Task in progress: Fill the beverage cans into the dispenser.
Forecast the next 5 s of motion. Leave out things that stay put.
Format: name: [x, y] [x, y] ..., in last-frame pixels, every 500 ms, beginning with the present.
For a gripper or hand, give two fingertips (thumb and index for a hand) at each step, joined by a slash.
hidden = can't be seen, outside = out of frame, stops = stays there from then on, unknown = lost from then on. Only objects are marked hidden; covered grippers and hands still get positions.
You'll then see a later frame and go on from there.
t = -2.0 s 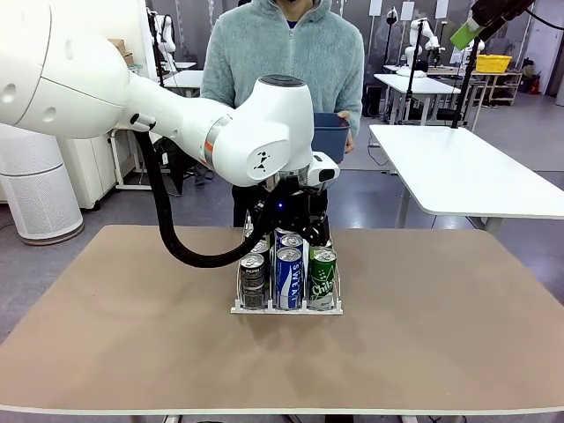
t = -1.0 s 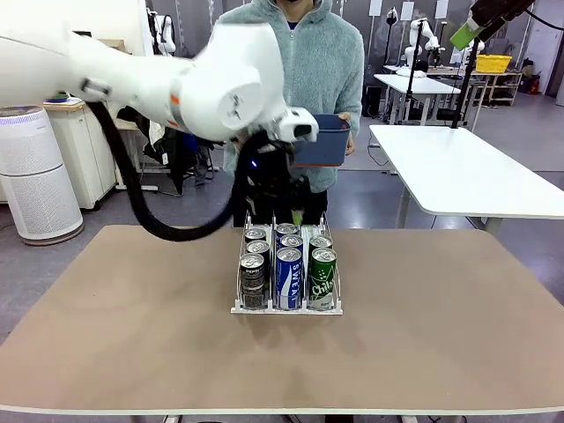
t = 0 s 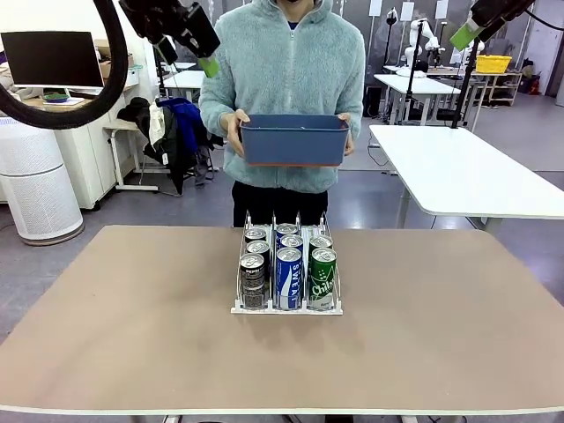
green and white cider can: hidden hidden hidden hidden [299, 121] [319, 82] [338, 43] [356, 36] [370, 79] [381, 102] [387, 103]
blue plastic bin: [294, 140] [293, 140] [295, 139] [297, 139] [293, 140] [290, 138] [287, 136] [275, 135] [253, 135] [240, 136] [245, 134]
hand on the left: [248, 121]/[242, 153] [247, 122]/[241, 153] [249, 122]/[244, 153] [251, 121]/[246, 152] [247, 122]/[242, 152] [244, 120]/[239, 150] [241, 119]/[235, 148] [230, 118]/[224, 147] [207, 117]/[201, 147] [195, 118]/[188, 148] [201, 117]/[193, 145]
hand on the right: [338, 116]/[345, 151] [337, 116]/[345, 151] [323, 118]/[324, 142] [297, 121]/[295, 130] [295, 112]/[304, 122] [313, 86]/[320, 91] [332, 60]/[336, 59] [346, 57]/[352, 57] [353, 86]/[366, 98] [358, 103]/[377, 121] [364, 104]/[383, 123]
robot's left gripper: [212, 74]/[176, 62] [213, 74]/[177, 62] [210, 59]/[174, 49] [207, 18]/[174, 18] [204, 8]/[170, 7] stops

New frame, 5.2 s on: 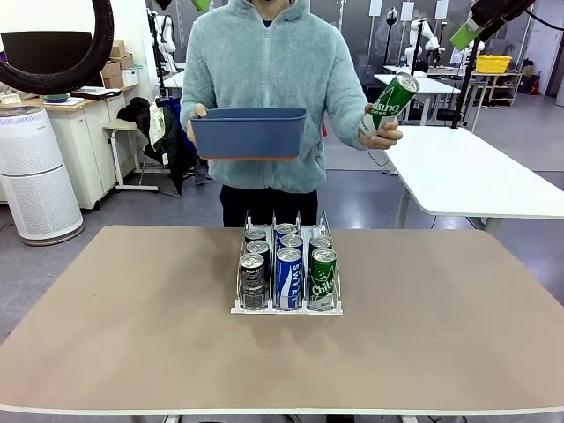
green and white cider can: [389, 105] [398, 112] [401, 112] [403, 113] [405, 113] [405, 114] stops
blue plastic bin: [248, 133] [265, 138] [268, 139] stops
hand on the left: [204, 115]/[196, 143] [221, 120]/[214, 148] [223, 120]/[217, 149] stops
hand on the right: [368, 106]/[385, 125] [375, 113]/[391, 134] [378, 113]/[394, 134] [381, 113]/[396, 135] [382, 113]/[398, 135] stops
robot's right gripper: [478, 39]/[456, 45] [478, 39]/[456, 45] [474, 57]/[451, 61] [459, 77]/[436, 81] [447, 89]/[424, 92] [436, 100]/[413, 103] [423, 106]/[400, 109] [424, 105]/[400, 108] [421, 105]/[398, 108] [409, 110]/[402, 111] [414, 110]/[400, 112]

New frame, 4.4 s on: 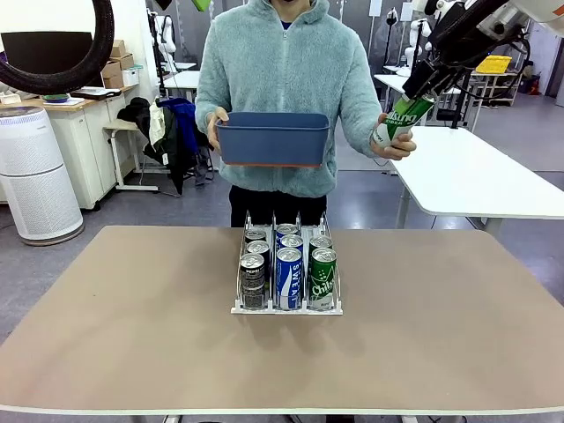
green and white cider can: [405, 117] [405, 118] [405, 119] [405, 119] [405, 120] [406, 121] [406, 123] [406, 126] [423, 159] [416, 213] [413, 227]
blue plastic bin: [272, 139] [272, 139] [271, 138] [271, 139] [267, 139] [263, 137] [264, 134] [277, 135] [285, 134] stops
hand on the left: [227, 120]/[220, 151] [226, 119]/[219, 150] [226, 118]/[218, 150] [226, 119]/[218, 150] [222, 119]/[214, 149] [217, 117]/[210, 148] [217, 115]/[212, 147] [229, 118]/[224, 148] [237, 115]/[233, 148] stops
hand on the right: [382, 115]/[398, 137] [382, 117]/[399, 138] [382, 118]/[400, 139] [382, 118]/[401, 140] [382, 110]/[413, 143] [381, 100]/[422, 150] [378, 107]/[398, 157] [333, 105]/[330, 151] [333, 111]/[335, 149] [335, 115]/[337, 151] [334, 116]/[337, 151]
robot's right gripper: [407, 111]/[404, 111] [414, 110]/[400, 112] [414, 109]/[401, 112] [415, 110]/[401, 113] [414, 110]/[401, 113] [414, 111]/[401, 114] [415, 111]/[402, 114] [415, 115]/[401, 118] [433, 148]/[413, 151] [424, 205]/[408, 213] [419, 216]/[405, 225]

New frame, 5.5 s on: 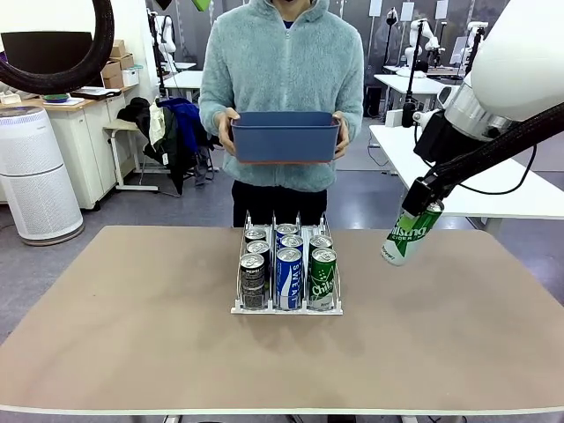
green and white cider can: [412, 231] [402, 255] [380, 266] [357, 280] [349, 284] [343, 275] [335, 267] [331, 262] [326, 275] [323, 279] [322, 279]
green and white cider can: [322, 278] [322, 278] [322, 278] [322, 278] [322, 278] [321, 277] [317, 272] [316, 265] stops
green and white cider can: [320, 263] [320, 263] [320, 263] [320, 263] [320, 263] [320, 262] [319, 258] [318, 252] stops
robot's right gripper: [420, 218]/[405, 227] [411, 237]/[396, 249] [389, 250]/[372, 265] [361, 263]/[345, 279] [356, 268]/[340, 285] [352, 261]/[336, 275] [342, 252]/[326, 265] [338, 246]/[323, 257] [332, 261]/[318, 273] [333, 262]/[314, 278] [337, 248]/[313, 268]

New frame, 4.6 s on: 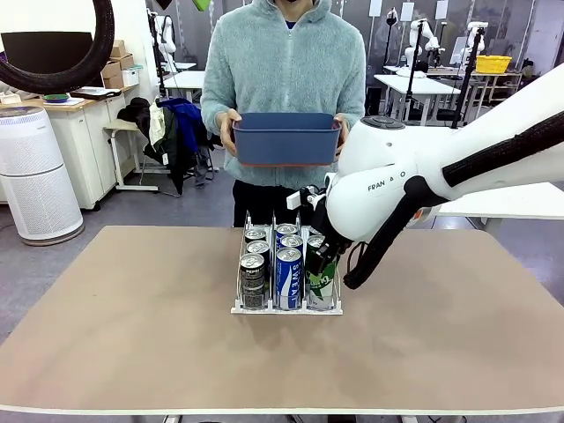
robot's right gripper: [334, 259]/[312, 278] [336, 245]/[313, 264] [339, 228]/[318, 248] [336, 233]/[316, 253] [342, 190]/[323, 207] [362, 132]/[346, 144] [381, 73]/[363, 80] [389, 36]/[370, 40] stops

